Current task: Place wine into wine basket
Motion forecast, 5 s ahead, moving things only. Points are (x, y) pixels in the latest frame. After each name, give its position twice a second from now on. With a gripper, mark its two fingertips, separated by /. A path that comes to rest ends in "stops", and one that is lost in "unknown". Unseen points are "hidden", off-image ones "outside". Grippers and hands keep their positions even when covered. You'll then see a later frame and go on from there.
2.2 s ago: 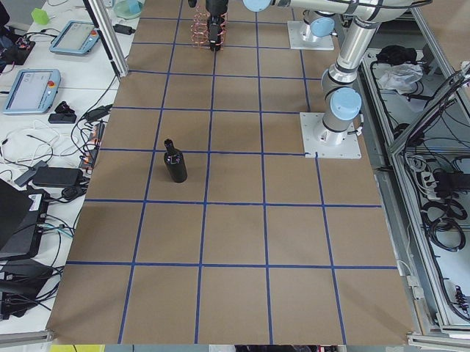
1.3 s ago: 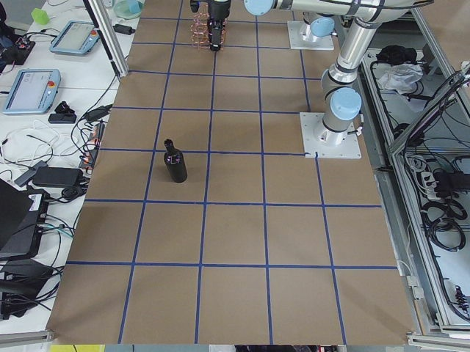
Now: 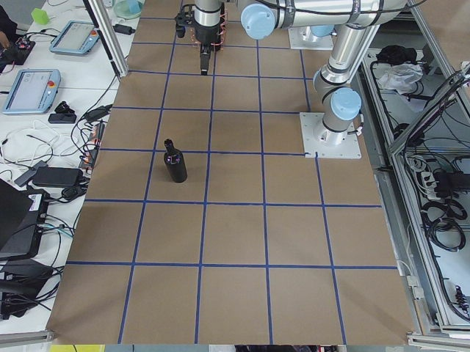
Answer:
dark wine bottle: (175, 162) (175, 162) (175, 162) (175, 162) (175, 162) (175, 162) (174, 155) (174, 147) (185, 125) (201, 97) (215, 74)
robot's left gripper: (204, 75)/(206, 59) (188, 118)/(193, 100) (169, 143)/(176, 124) (162, 153)/(169, 135) (164, 156)/(170, 139) (170, 154)/(174, 143) (172, 154)/(174, 147) (171, 144)/(173, 137) (179, 108)/(180, 101) (197, 72)/(197, 66) (219, 60)/(219, 55)

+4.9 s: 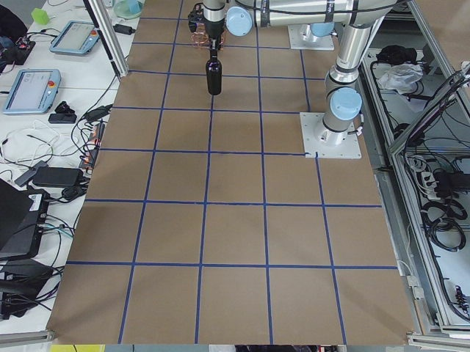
dark wine bottle: (214, 74) (222, 75) (229, 76) stops
robot's left gripper: (215, 61)/(215, 55) (227, 59)/(227, 54) (230, 62)/(231, 57) (230, 63)/(231, 57) (223, 54)/(223, 40) (222, 41)/(219, 26) (220, 44)/(218, 28) (217, 56)/(216, 39) (216, 72)/(218, 54) (217, 82)/(218, 64) (216, 84)/(217, 66)
robot's right gripper: outside outside outside outside outside (230, 3)/outside (231, 32)/(234, 21) (232, 54)/(236, 42) (231, 60)/(235, 48) (229, 63)/(233, 52) (228, 65)/(232, 54)

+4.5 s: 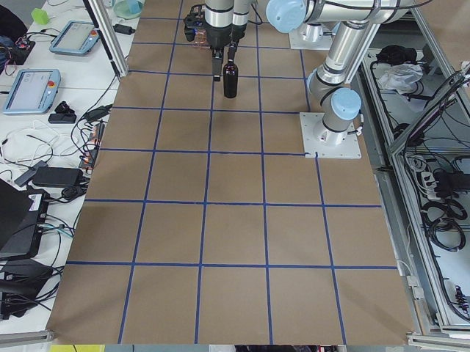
dark wine bottle: (231, 77) (231, 77) (230, 76) (229, 74) (229, 70) (230, 33) hidden hidden hidden hidden hidden
robot's left gripper: (217, 81)/(218, 63) (216, 84)/(217, 66) (218, 87)/(219, 69) (215, 90)/(216, 72) (217, 91)/(218, 73) (218, 93)/(219, 75) (218, 91)/(219, 73) (218, 79)/(220, 62) (222, 69)/(225, 53) (227, 61)/(231, 46) (231, 60)/(235, 46)
robot's right gripper: (229, 63)/(233, 52) (228, 65)/(232, 54) (229, 64)/(232, 56) (230, 64)/(231, 59) (228, 55)/(230, 51) (229, 12)/(231, 8) outside outside outside outside outside

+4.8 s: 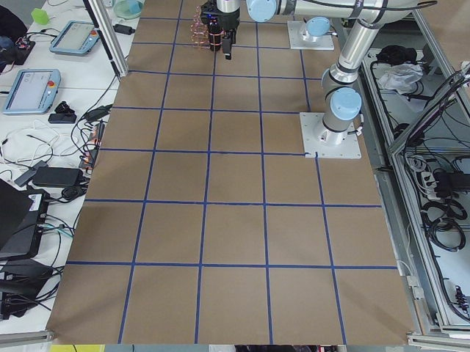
robot's left gripper: (229, 60)/(233, 45) (232, 59)/(236, 45) (231, 58)/(235, 44) (231, 59)/(234, 45) (226, 57)/(229, 43) (222, 57)/(225, 43) stops
robot's right gripper: outside outside outside outside outside outside outside (216, 1)/outside (217, 3)/outside outside outside

